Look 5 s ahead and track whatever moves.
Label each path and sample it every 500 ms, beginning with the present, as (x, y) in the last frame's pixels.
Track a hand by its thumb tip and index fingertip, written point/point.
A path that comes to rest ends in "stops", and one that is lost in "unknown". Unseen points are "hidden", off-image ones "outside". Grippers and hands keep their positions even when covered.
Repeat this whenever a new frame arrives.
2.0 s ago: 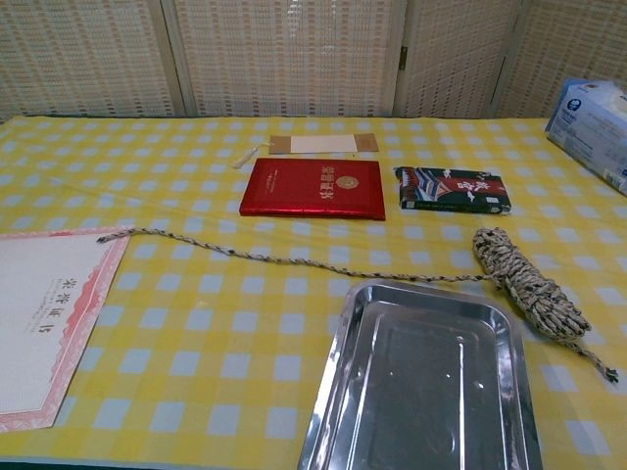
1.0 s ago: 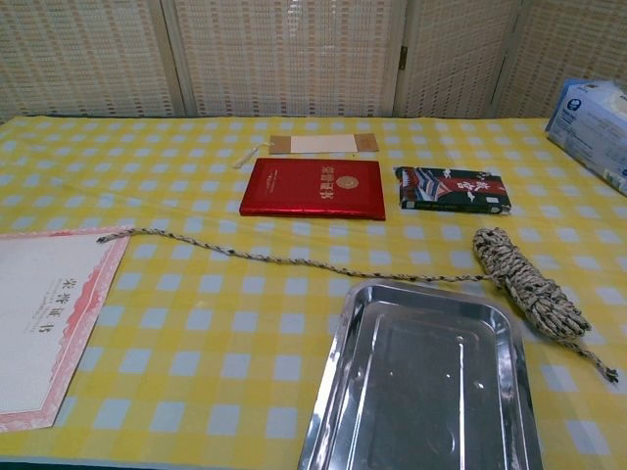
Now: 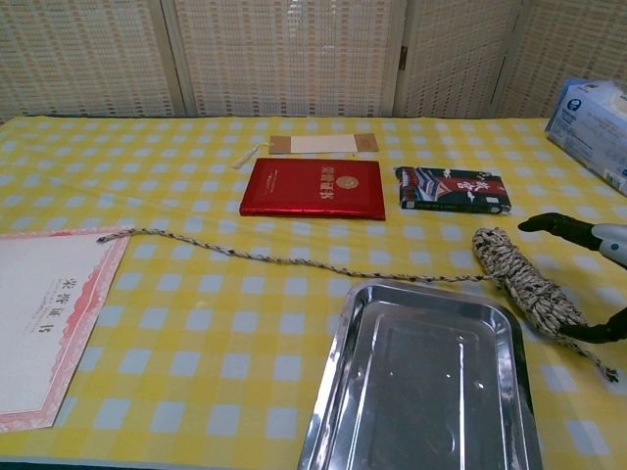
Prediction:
speckled rope bundle: (528, 284) (507, 276) (498, 275) (496, 273) (495, 272) (494, 267) (494, 241) (477, 190) (474, 170) (474, 173) (473, 178)
left robot hand: outside outside outside outside outside outside outside (0, 171)/(34, 133) (105, 198)/(122, 177) (141, 224)/(150, 209) (146, 233)/(151, 221)
right robot hand: (560, 330)/(518, 227) (565, 291)/(531, 199) (568, 290)/(527, 203) (554, 301)/(513, 230) (528, 288)/(500, 250) (518, 280)/(501, 252) (514, 253)/(502, 228) (499, 202)/(486, 173) (489, 180)/(477, 154) (488, 183)/(477, 156) (487, 188)/(476, 162)

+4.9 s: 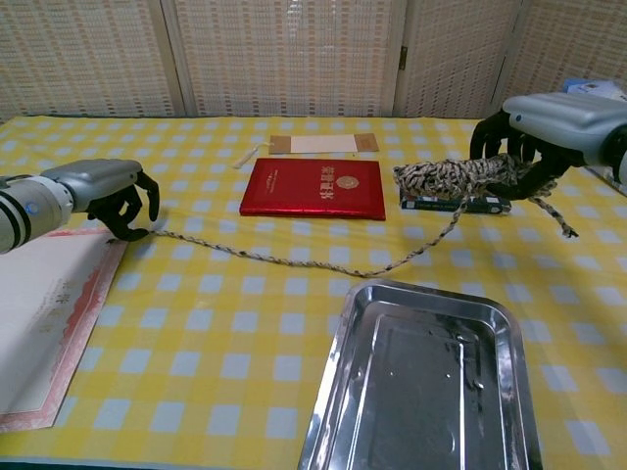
speckled rope bundle: (473, 178) (474, 178) (476, 177) (471, 173) (392, 181) (333, 200) (292, 195) (335, 101) (366, 69) (380, 55) (367, 68)
left robot hand: (148, 232)/(153, 219) (140, 237)/(143, 227) (141, 236)/(141, 230) (144, 219)/(145, 214) (161, 154)/(164, 149) (233, 57)/(236, 52) (266, 34)/(270, 28) (180, 94)/(185, 91) (113, 149)/(117, 146) (82, 178)/(85, 175) (93, 172)/(97, 169)
right robot hand: (487, 188)/(475, 162) (489, 188)/(477, 162) (492, 187)/(480, 161) (485, 184)/(474, 156) (418, 193)/(405, 162) (351, 215)/(343, 183) (304, 209)/(305, 178) (339, 117)/(348, 91) (365, 81)/(377, 55) (377, 63)/(390, 36) (369, 78)/(380, 45)

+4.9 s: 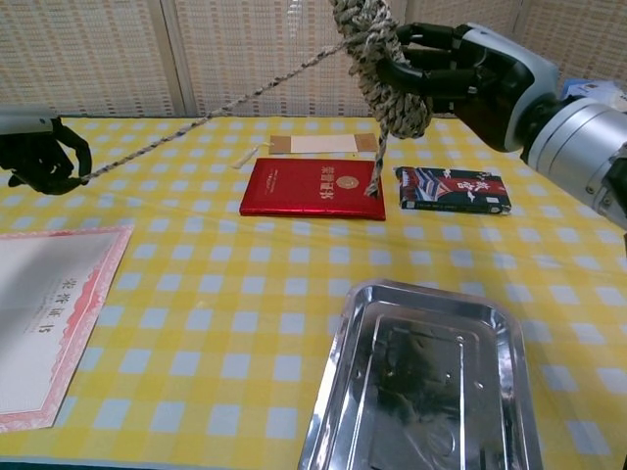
speckled rope bundle: (378, 59) (321, 106) (280, 165) (257, 201) (274, 163) (310, 100) (329, 64) (298, 89) (259, 138) (233, 182) (233, 187)
left robot hand: (81, 181)/(84, 177) (142, 138)/(147, 134) (205, 95)/(210, 91) (252, 74)/(257, 71) (238, 92)/(244, 89) (181, 136)/(187, 133) (136, 172)/(142, 170) (157, 166)/(162, 163) (189, 137)/(198, 136) (219, 106)/(228, 106) (228, 90)/(234, 91)
right robot hand: (377, 67)/(390, 35) (335, 125)/(340, 86) (298, 184)/(299, 145) (270, 217)/(272, 183) (278, 177)/(287, 151) (308, 107)/(323, 87) (328, 68)/(342, 47) (310, 105)/(319, 73) (277, 155)/(280, 119) (254, 197)/(253, 160) (248, 198)/(249, 168)

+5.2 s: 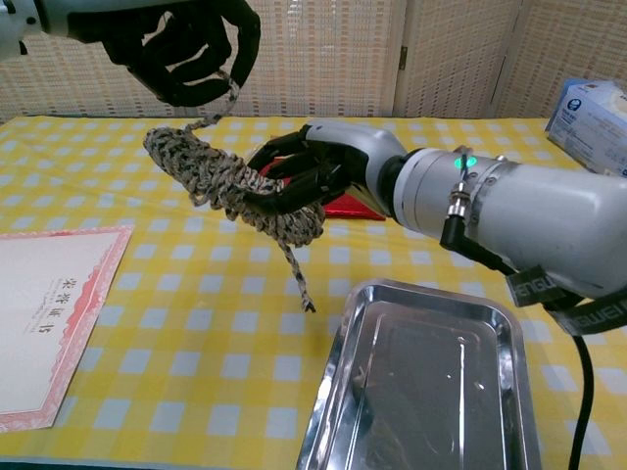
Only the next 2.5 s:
speckled rope bundle: (233, 186) (260, 147) (271, 77) (282, 75) (311, 67) (358, 83)
left robot hand: (229, 85)/(235, 86) (229, 104)/(237, 103) (215, 120)/(220, 120) (185, 137)/(236, 85) (140, 159)/(201, 78) outside
right robot hand: (245, 197)/(248, 168) (251, 146)/(262, 122) (273, 90)/(289, 70) (289, 90)/(302, 66) (321, 81)/(330, 52) (374, 97)/(378, 63)

